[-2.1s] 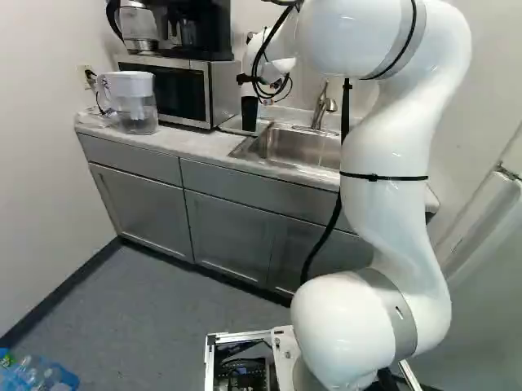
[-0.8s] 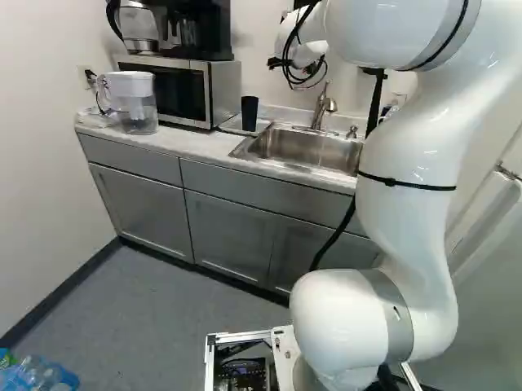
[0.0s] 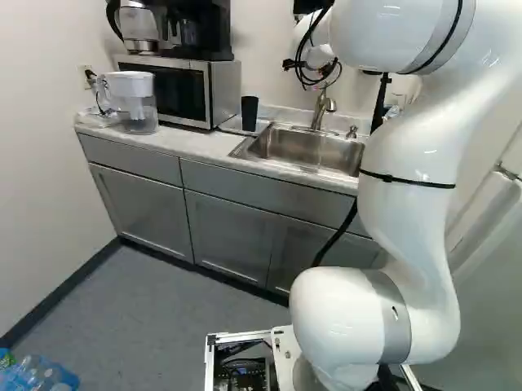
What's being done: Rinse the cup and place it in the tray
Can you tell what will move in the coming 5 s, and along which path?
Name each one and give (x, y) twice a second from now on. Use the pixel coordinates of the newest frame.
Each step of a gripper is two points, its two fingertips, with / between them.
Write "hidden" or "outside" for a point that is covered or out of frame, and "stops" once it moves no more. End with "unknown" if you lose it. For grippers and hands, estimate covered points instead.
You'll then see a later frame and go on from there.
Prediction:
black two-finger gripper: (285, 67)/(322, 71) (290, 68)/(327, 72) (294, 69)/(330, 73) (295, 70)/(330, 74) (295, 71)/(330, 75) (294, 74)/(329, 78) (294, 77)/(329, 81) (294, 79)/(330, 83) (294, 79)/(330, 82) stops

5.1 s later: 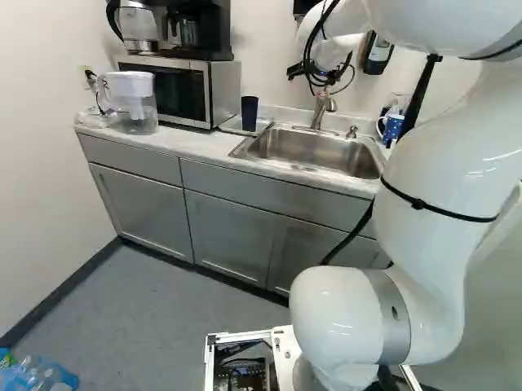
black two-finger gripper: (290, 79)/(329, 84) (291, 86)/(331, 92) (294, 99)/(335, 103) (299, 110)/(338, 115) (302, 116)/(342, 121) stops

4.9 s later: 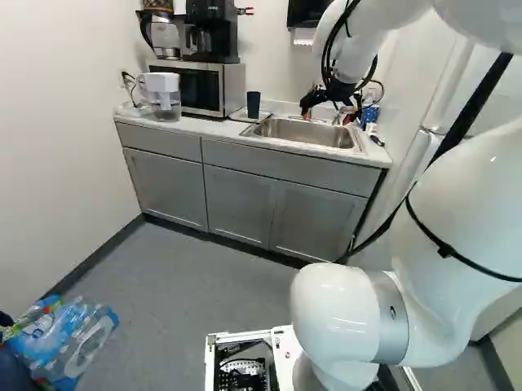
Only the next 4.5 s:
black two-finger gripper: (304, 119)/(344, 124) (304, 120)/(344, 124) (302, 121)/(342, 126) (297, 128)/(336, 133) (290, 138)/(329, 143) (282, 150)/(322, 156) (275, 161)/(314, 169) (269, 171)/(308, 180) (266, 180)/(304, 190) (264, 184)/(303, 194)

